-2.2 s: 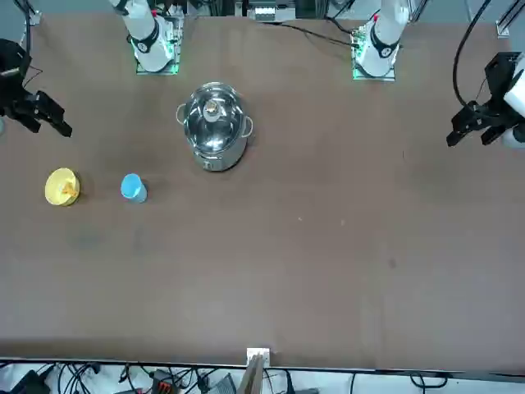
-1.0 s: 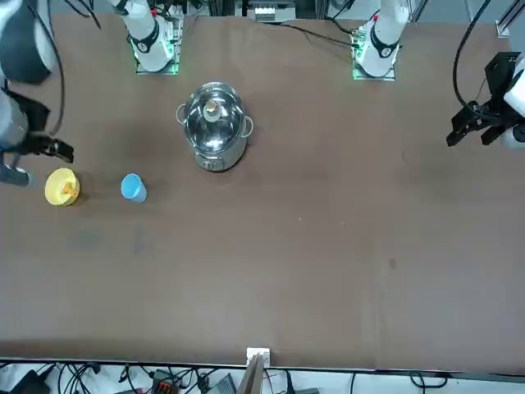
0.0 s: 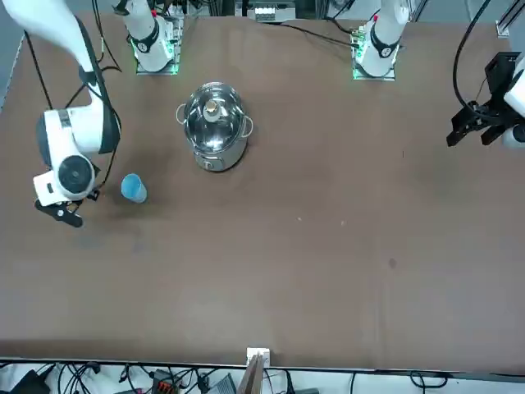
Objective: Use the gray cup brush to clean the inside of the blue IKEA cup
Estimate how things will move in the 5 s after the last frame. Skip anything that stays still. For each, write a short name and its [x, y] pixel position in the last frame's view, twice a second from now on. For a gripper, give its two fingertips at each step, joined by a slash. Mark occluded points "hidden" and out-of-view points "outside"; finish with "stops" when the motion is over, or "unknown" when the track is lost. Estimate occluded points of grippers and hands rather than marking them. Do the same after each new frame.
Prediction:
left gripper: [96, 197]/[80, 192] [88, 193]/[73, 188] [81, 190]/[67, 185] [79, 191]/[66, 186] [77, 192]/[66, 187] [75, 192]/[66, 188] [74, 192]/[66, 188] [73, 192]/[66, 188] [72, 191]/[66, 189] [71, 191]/[65, 189] [67, 192]/[62, 190]

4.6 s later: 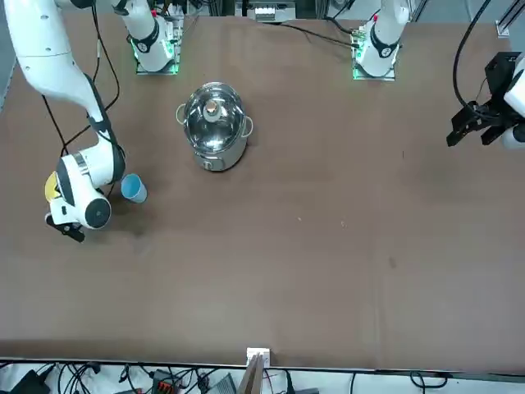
orange cup brush: hidden hidden [72, 190] [89, 186] [105, 183] [114, 182] [120, 183] [126, 184] [131, 185] [126, 184] [127, 189]
left gripper: [71, 191]/[65, 189] [66, 193]/[61, 190] [70, 192]/[64, 188] [86, 186]/[82, 187] [102, 180]/[100, 185] [110, 176]/[108, 182] [116, 177]/[114, 183] [121, 178]/[120, 183] [127, 178]/[126, 184] [122, 178]/[121, 184] [123, 183]/[121, 189]

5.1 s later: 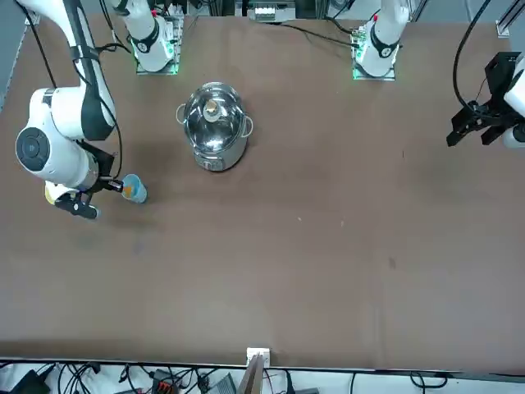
orange cup brush: [128, 190] [132, 188] [132, 185] [126, 182] [122, 188] [125, 192] [133, 191] [133, 183] [128, 180] [125, 181] [128, 190]

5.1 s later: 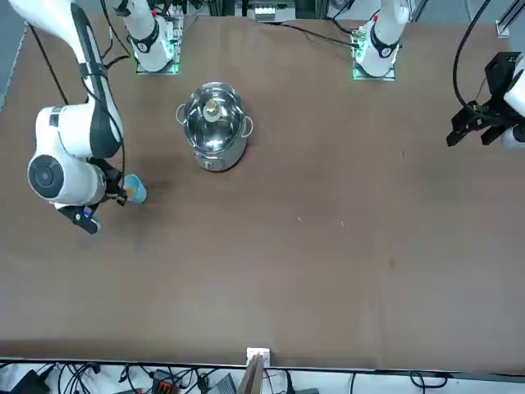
orange cup brush: [130, 192] [135, 190] [135, 183] [129, 180] [127, 183] [127, 187] [133, 191] [137, 188] [135, 181] [127, 182] [127, 188]

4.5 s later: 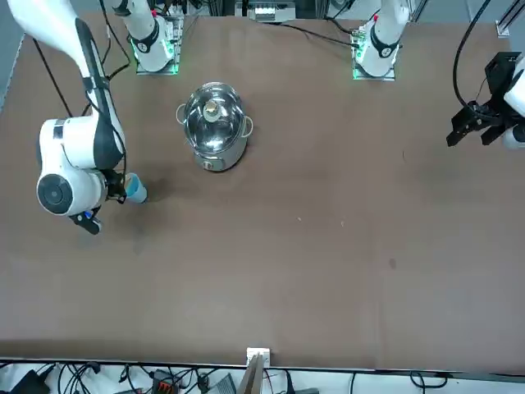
orange cup brush: [127, 182] [127, 188] [127, 195] [126, 197] [123, 189] [120, 180] [87, 174] hidden hidden hidden hidden
left gripper: [126, 190]/[122, 199] [125, 195]/[122, 203] [125, 200]/[121, 208] [124, 202]/[120, 210] [119, 194]/[116, 202] [115, 186]/[112, 195] [86, 181]/[82, 190] [70, 183]/[67, 191] [65, 185]/[61, 191] stops

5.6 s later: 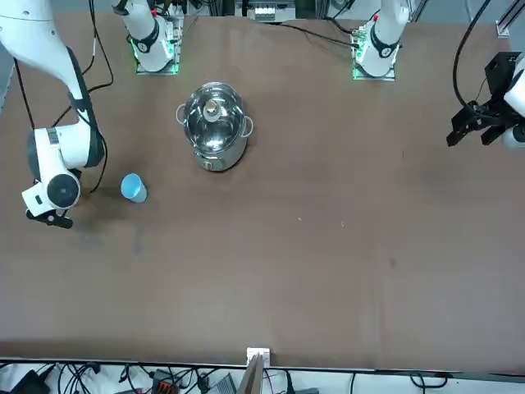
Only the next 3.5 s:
left gripper: [71, 190]/[64, 188] [71, 190]/[65, 188] [79, 190]/[63, 186] [96, 196]/[78, 191] [103, 201]/[84, 196] [98, 196]/[78, 191] [80, 174]/[49, 169] [64, 150]/[30, 149]

